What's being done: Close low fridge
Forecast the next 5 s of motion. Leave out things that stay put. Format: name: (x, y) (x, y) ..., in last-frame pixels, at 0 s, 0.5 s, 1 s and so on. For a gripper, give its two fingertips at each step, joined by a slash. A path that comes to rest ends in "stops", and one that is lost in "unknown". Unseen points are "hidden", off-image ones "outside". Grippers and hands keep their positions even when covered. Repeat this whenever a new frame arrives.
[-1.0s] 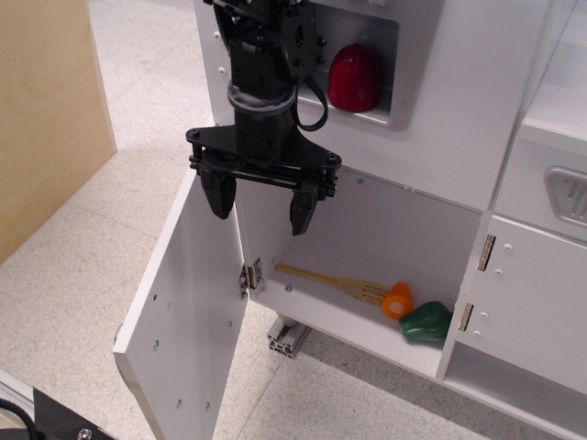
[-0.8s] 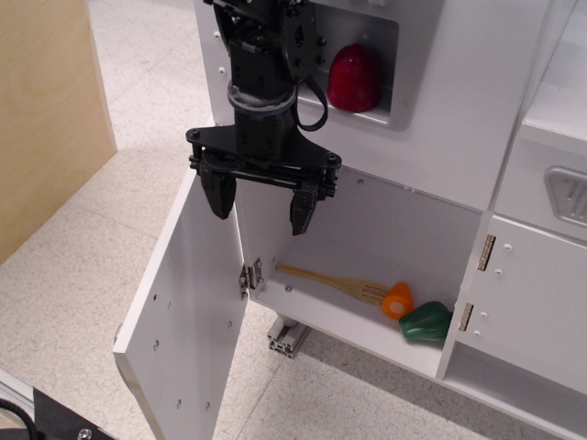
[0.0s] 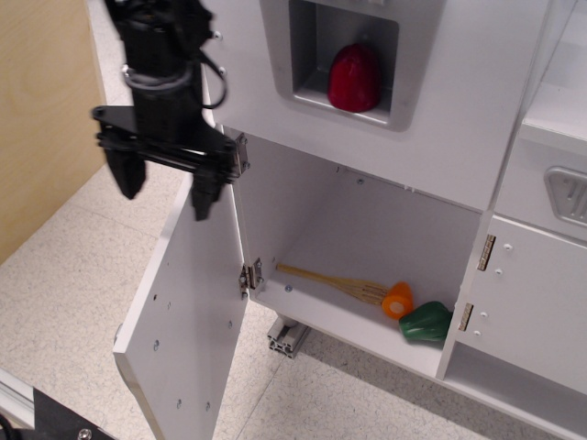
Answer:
white fridge door with grey handle: (188, 321) (192, 322) (215, 328) (268, 322) (292, 310) (292, 310) (292, 310) (313, 297) (333, 276) (342, 261) (344, 261)
black two-finger gripper: (130, 198)/(201, 220) (136, 237)/(208, 251) (183, 259)/(256, 273) (237, 254)/(310, 262) (266, 244)/(343, 251) (204, 249)/(280, 261) (201, 295)/(270, 309) (244, 300)/(310, 305) (290, 296)/(357, 296) (317, 289)/(380, 287) (318, 291)/(383, 291)

